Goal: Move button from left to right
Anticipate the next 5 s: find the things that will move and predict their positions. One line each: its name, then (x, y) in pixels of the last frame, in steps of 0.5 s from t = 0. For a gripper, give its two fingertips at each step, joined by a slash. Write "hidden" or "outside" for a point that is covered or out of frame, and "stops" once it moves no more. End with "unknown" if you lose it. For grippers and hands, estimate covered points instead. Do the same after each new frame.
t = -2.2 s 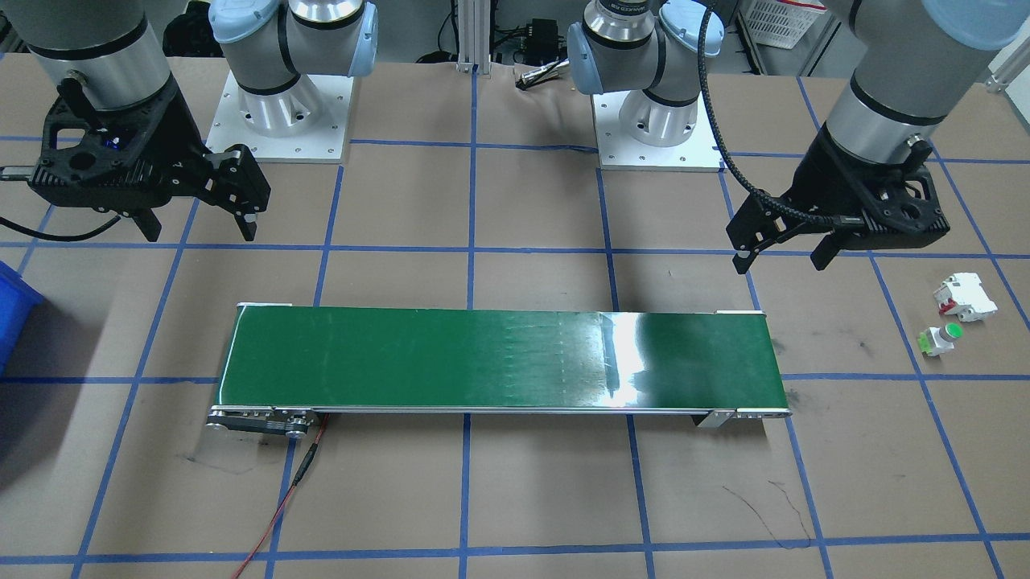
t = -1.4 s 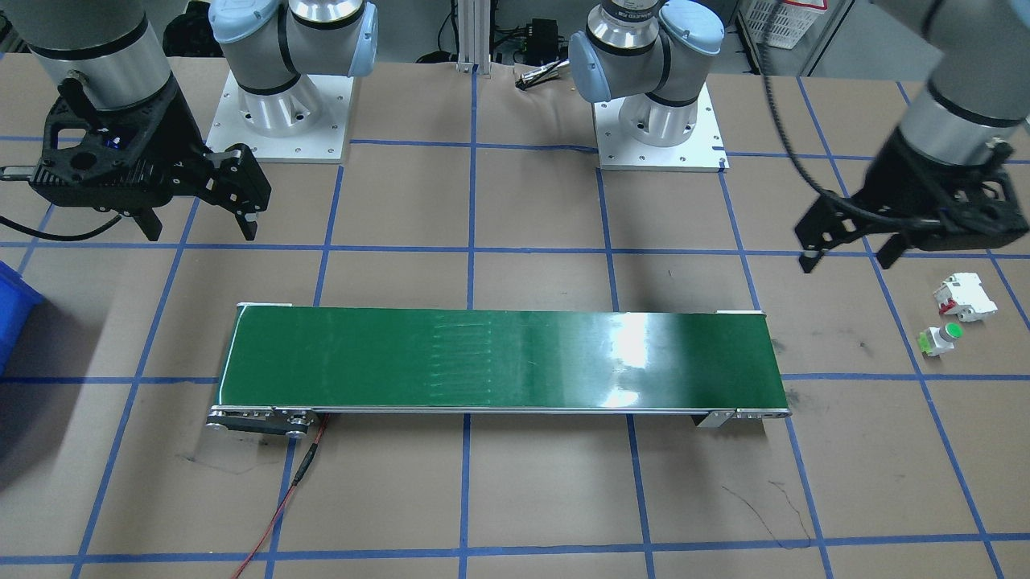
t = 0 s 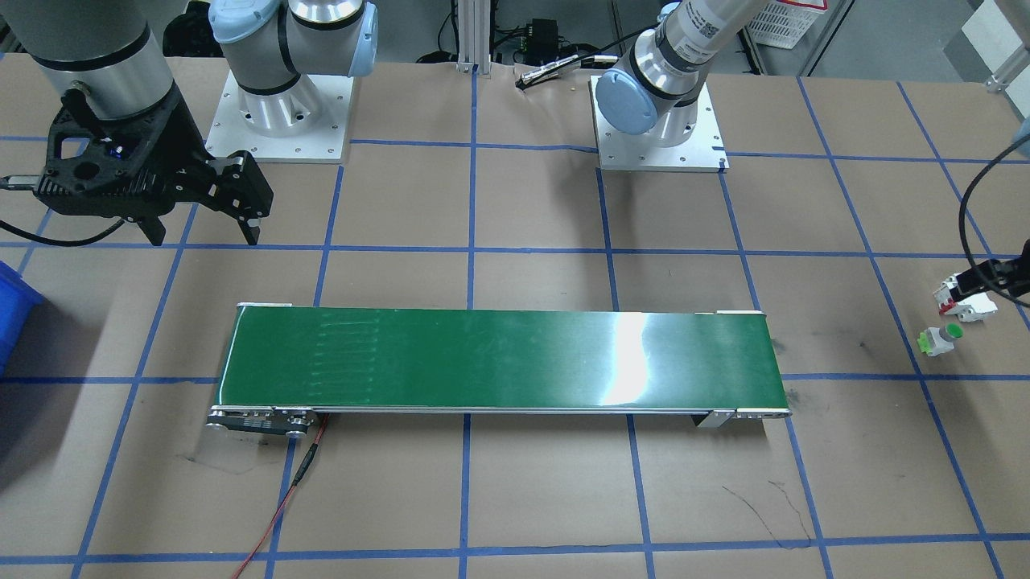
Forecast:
green push button with white base: (940, 339) (940, 339) (940, 339) (939, 339) (939, 338) (937, 341) (935, 351) (902, 359) (844, 364) (788, 370) (776, 368)
right gripper: (953, 299)/(1011, 299) (938, 315)/(985, 314) (924, 331)/(959, 329) (920, 336)/(952, 333) (918, 337)/(950, 333) (917, 340)/(949, 336) (914, 350)/(946, 348) (883, 355)/(914, 357) (828, 358)/(856, 363) (775, 360)/(801, 368) (764, 357)/(791, 366)

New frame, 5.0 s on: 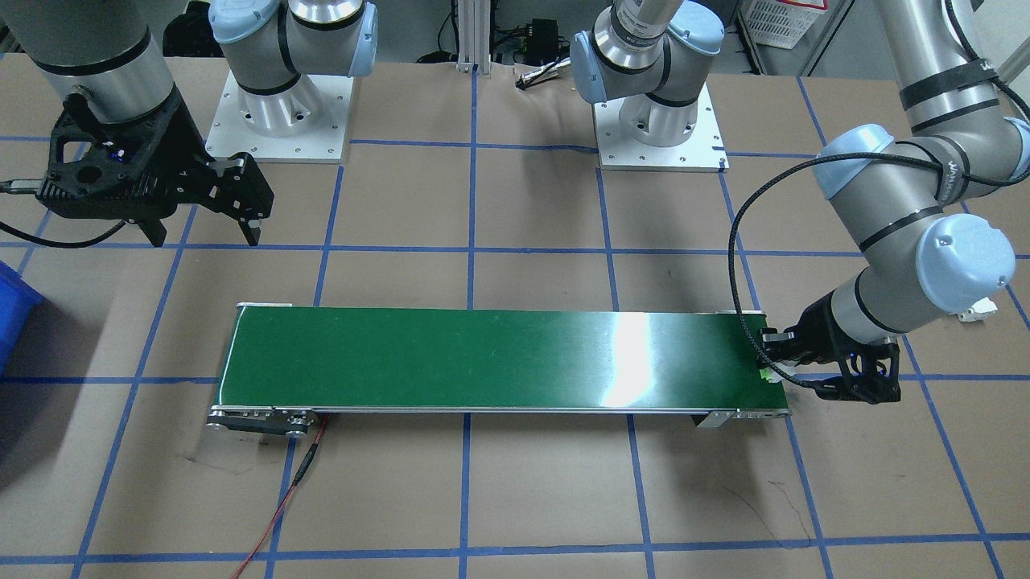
green push button with white base: (777, 368) (760, 364) (742, 359) (718, 355) (676, 353) (634, 351) (589, 349) (545, 350) (502, 350) (472, 351) hidden
left gripper: (159, 244)/(254, 244) (159, 244)/(254, 244) (159, 244)/(254, 244) (161, 245)/(256, 245) (168, 249)/(262, 246) (175, 252)/(267, 247) (228, 300)/(314, 289) (305, 328)/(374, 314) (385, 347)/(433, 332) (432, 360)/(465, 345) (402, 359)/(433, 346)
right gripper: (764, 357)/(792, 367) (750, 351)/(779, 361) (735, 345)/(766, 356) (723, 333)/(759, 342) (718, 303)/(770, 304) (714, 274)/(781, 266) (721, 271)/(791, 260) stops

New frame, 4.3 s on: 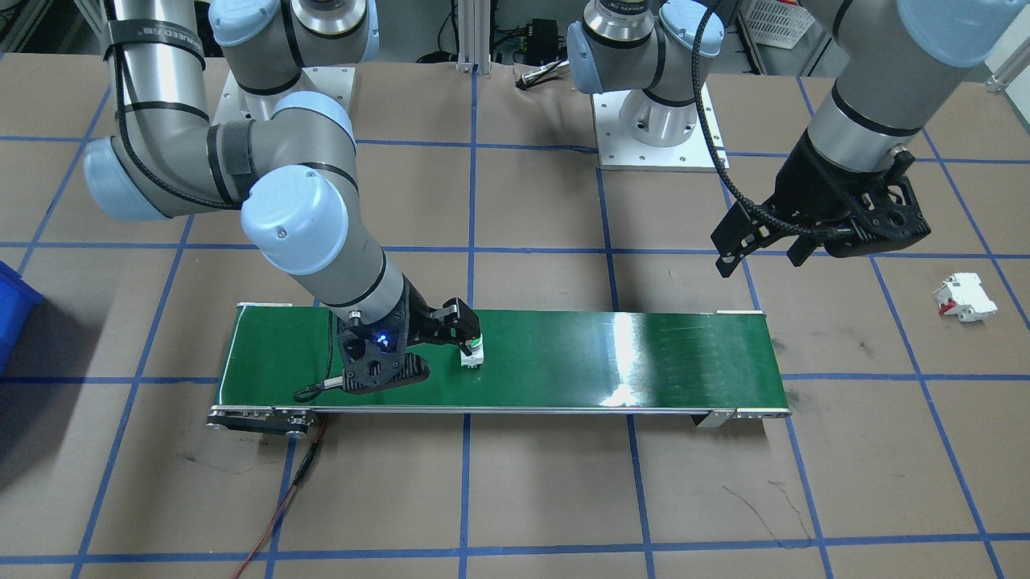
green push button with white base: (472, 351) hidden hidden hidden (156, 357) hidden hidden hidden hidden hidden hidden
left gripper: (441, 360)/(475, 344) (411, 359)/(443, 345) (381, 358)/(411, 347) (309, 358)/(339, 349) (195, 359)/(229, 354) outside outside outside outside outside outside

